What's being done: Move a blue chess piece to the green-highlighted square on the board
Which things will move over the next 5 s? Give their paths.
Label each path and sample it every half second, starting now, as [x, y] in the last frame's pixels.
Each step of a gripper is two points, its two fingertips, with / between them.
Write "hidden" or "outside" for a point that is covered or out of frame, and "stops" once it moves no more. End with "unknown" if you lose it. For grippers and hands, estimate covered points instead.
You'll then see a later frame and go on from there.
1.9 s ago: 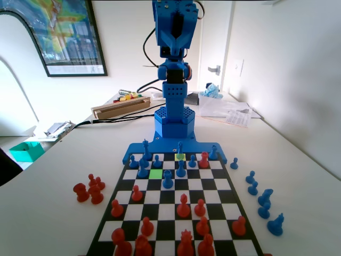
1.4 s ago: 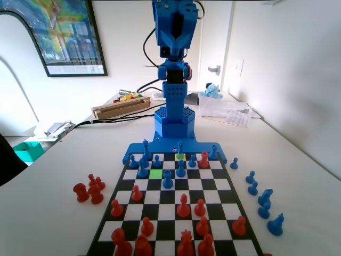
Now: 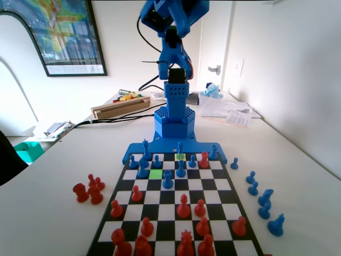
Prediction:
gripper: [180, 53]/[180, 53] [175, 87]/[175, 87] [179, 114]/[179, 114] [178, 137]/[180, 135] [181, 143]/[183, 140] [181, 148]/[184, 145] [180, 152]/[183, 148] [180, 155]/[183, 151] [180, 158]/[183, 154] [180, 160]/[183, 156] [180, 160]/[182, 157]

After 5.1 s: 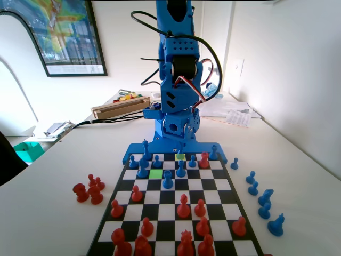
blue chess piece: [180, 152] [180, 150] [175, 148] [166, 150] [157, 161] [154, 167] [154, 170] stops
gripper: [180, 160]/[181, 158] [180, 159]/[181, 158] [175, 154]/[176, 153] [164, 157]/[165, 156] [155, 169]/[157, 168] [150, 176]/[153, 175] [151, 178]/[153, 177] [151, 180]/[160, 176] [154, 171]/[163, 167] [158, 146]/[158, 146] [172, 96]/[172, 96]

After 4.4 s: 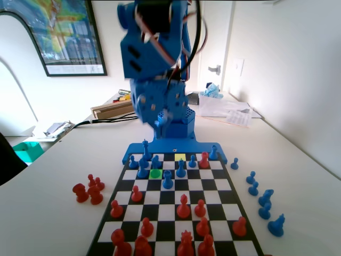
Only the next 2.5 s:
gripper: [156, 154]/[157, 154] [169, 109]/[169, 109] [173, 64]/[173, 64] [173, 65]/[173, 65] [173, 67]/[173, 67] [173, 67]/[173, 67]

